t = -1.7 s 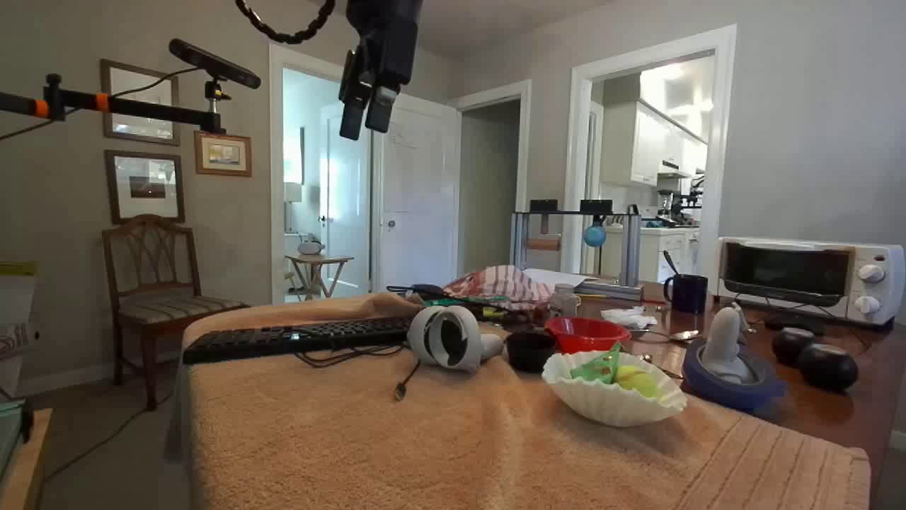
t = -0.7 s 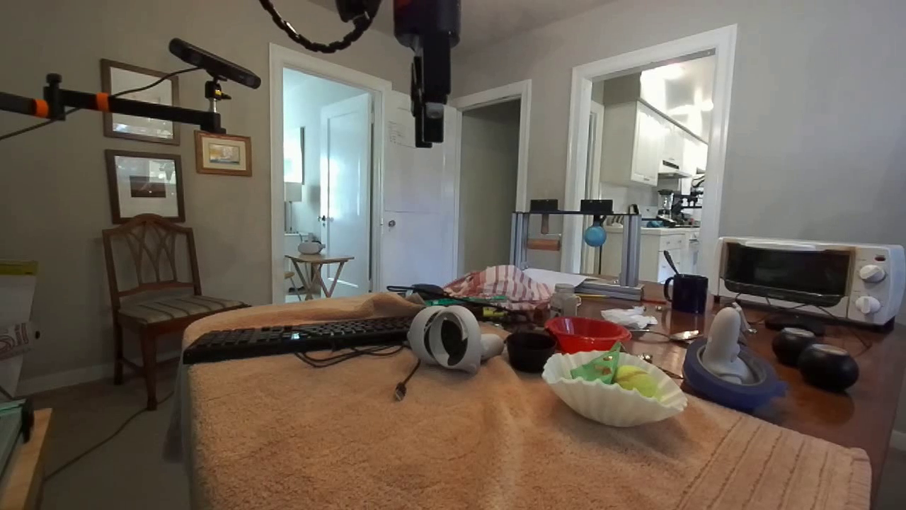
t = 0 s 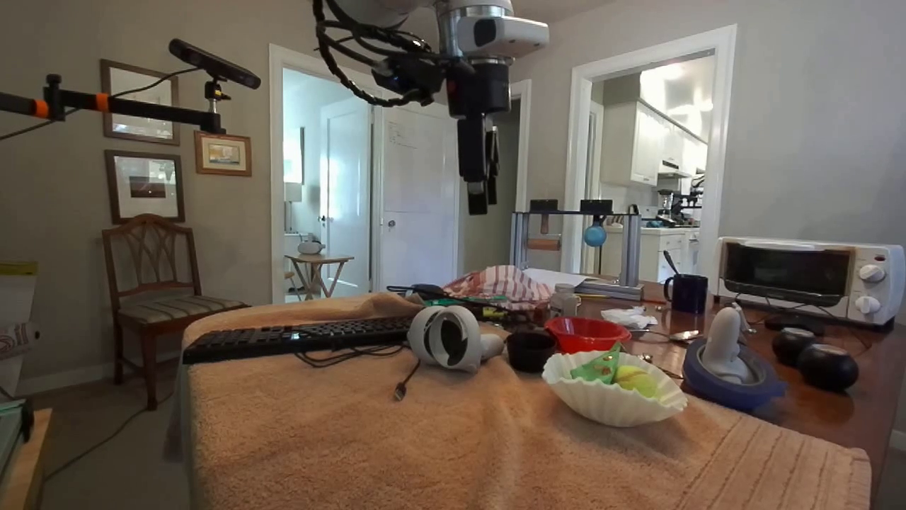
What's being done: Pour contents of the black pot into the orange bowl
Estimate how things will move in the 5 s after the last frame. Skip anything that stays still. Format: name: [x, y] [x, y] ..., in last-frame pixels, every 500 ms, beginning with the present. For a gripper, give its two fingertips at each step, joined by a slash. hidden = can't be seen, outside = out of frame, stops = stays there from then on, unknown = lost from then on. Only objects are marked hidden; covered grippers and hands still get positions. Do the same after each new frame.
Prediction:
small black pot: [531, 351] [531, 351] [531, 351] [531, 351] [531, 351] [531, 351] [531, 351] [531, 351] [531, 351] [531, 348] [527, 333]
gripper: [481, 215]/[489, 206] [488, 227]/[497, 217] [533, 306]/[534, 288] [543, 327]/[539, 309] [541, 347]/[538, 327] [543, 348]/[541, 328] [527, 361]/[525, 342] [529, 367]/[527, 349] [529, 368]/[528, 360] [531, 361]/[530, 360] [528, 354]/[528, 353]

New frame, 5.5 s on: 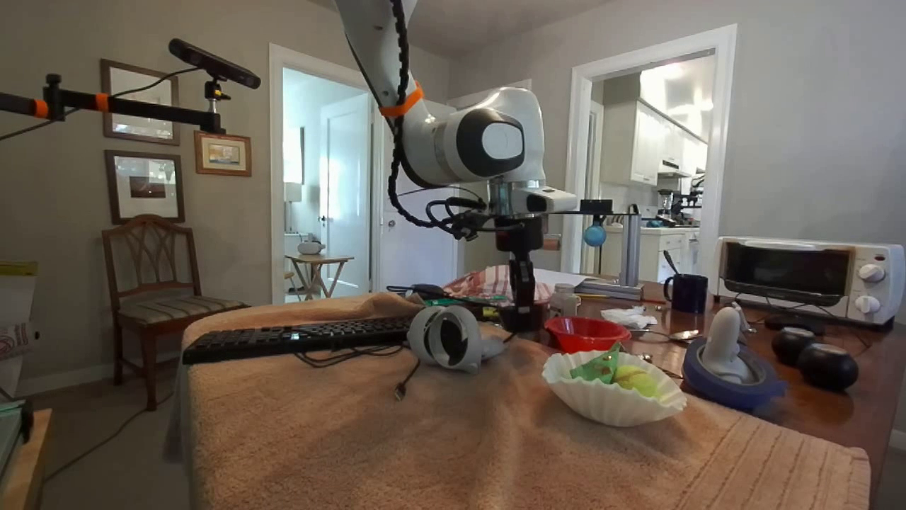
small black pot: [522, 317] [562, 298] [593, 282] [599, 279] [607, 276] [628, 278] [625, 285] [623, 286] [620, 287] [612, 292] [612, 294]
gripper: [524, 326]/[524, 325] [564, 308]/[563, 307] [606, 285]/[605, 285] [605, 286]/[604, 285] [615, 282]/[614, 281] [640, 287]/[639, 286] [641, 291]/[639, 290] [636, 290]/[635, 289] [637, 290]/[636, 290] [621, 296]/[619, 296] [623, 299]/[622, 299]

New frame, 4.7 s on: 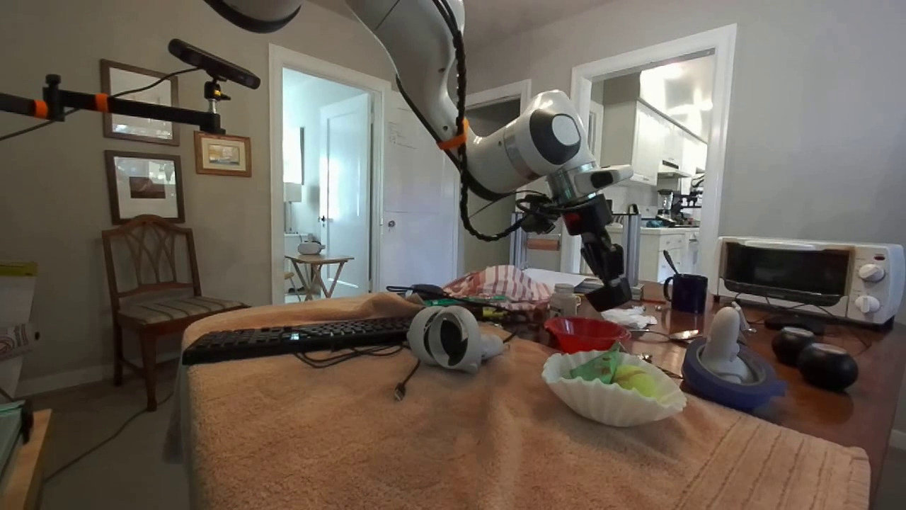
small black pot: [609, 295] [614, 293] [608, 291] [611, 287] [611, 284] [616, 290] [619, 289] [616, 286] [604, 280] [602, 274] [610, 279]
gripper: [619, 299]/[618, 299] [623, 297]/[622, 297] [612, 291]/[611, 292] [615, 279]/[615, 280] [614, 273]/[614, 274] [621, 278]/[621, 279] [626, 276]/[625, 278] [625, 275]/[624, 277] [606, 267]/[606, 268] [603, 256]/[603, 258] [611, 260]/[611, 262]

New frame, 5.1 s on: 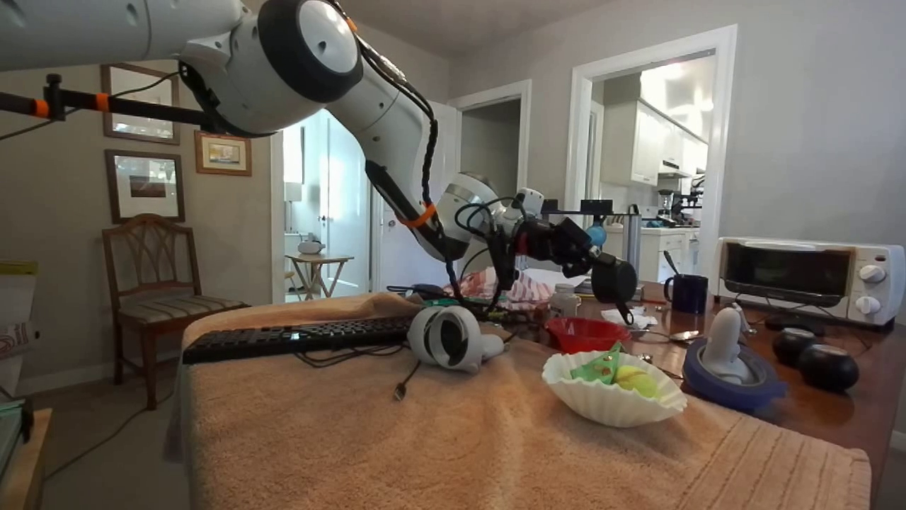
small black pot: [613, 281] [617, 278] [609, 279] [608, 277] [610, 270] [606, 256] [598, 246] [595, 243] stops
gripper: [614, 260]/[614, 262] [618, 255]/[618, 258] [609, 256]/[609, 259] [608, 253]/[608, 256] [610, 243]/[610, 246] [604, 228]/[604, 231] [596, 219]/[596, 222] [591, 217]/[592, 220] stops

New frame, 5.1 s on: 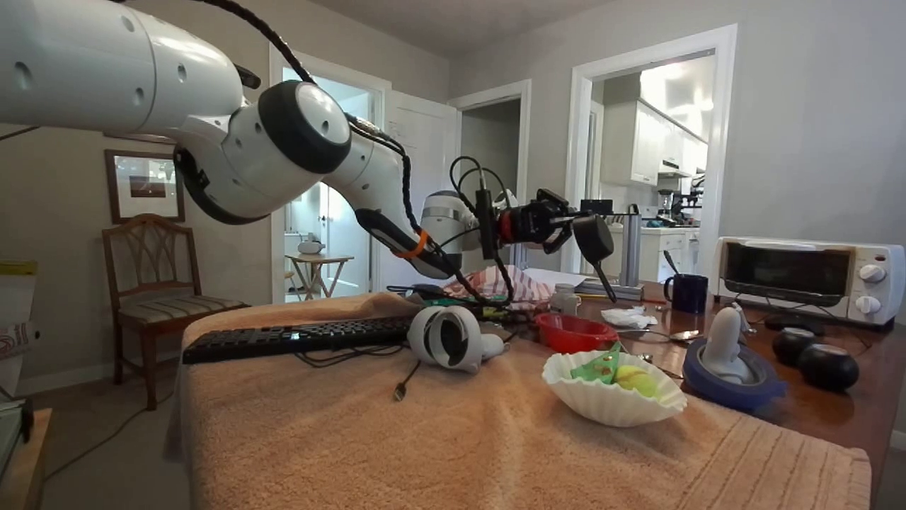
small black pot: [592, 238] [597, 251] [600, 250] [600, 249] [601, 247] [596, 252] [587, 257] [581, 257] [571, 257] [559, 259] [549, 262]
gripper: [590, 212]/[590, 214] [598, 226]/[598, 229] [599, 230]/[599, 232] [600, 234]/[600, 236] [603, 241]/[603, 242] [599, 251]/[598, 251] [592, 261]/[591, 261] [590, 262]/[590, 262] [580, 263]/[579, 262] [572, 267]/[571, 266] [558, 269]/[557, 268]

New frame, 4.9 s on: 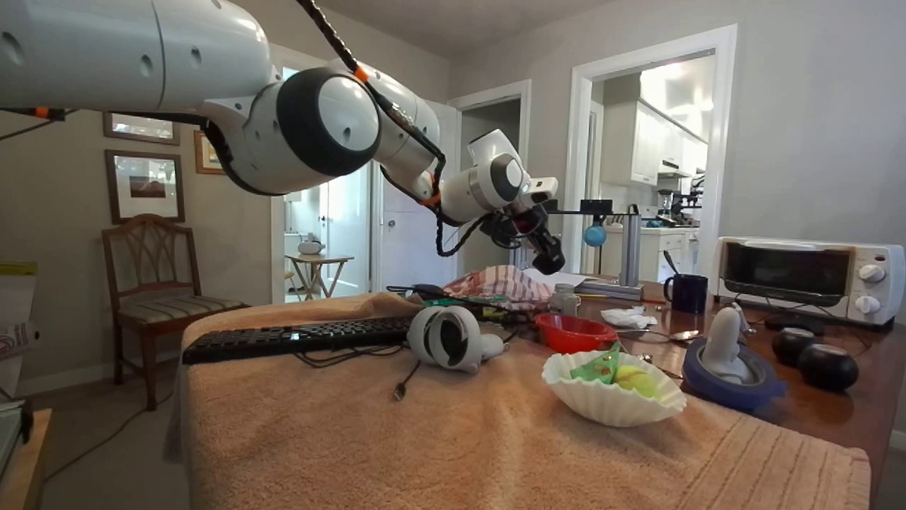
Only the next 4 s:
small black pot: [549, 261] [550, 266] [551, 268] [544, 284] [541, 301] [538, 304] stops
gripper: [559, 266]/[558, 266] [560, 272]/[559, 272] [562, 273]/[561, 273] [553, 293]/[552, 292] [550, 308]/[550, 308] [544, 314]/[544, 313] [541, 315]/[540, 314] [541, 320]/[536, 309] [546, 299]/[535, 286]

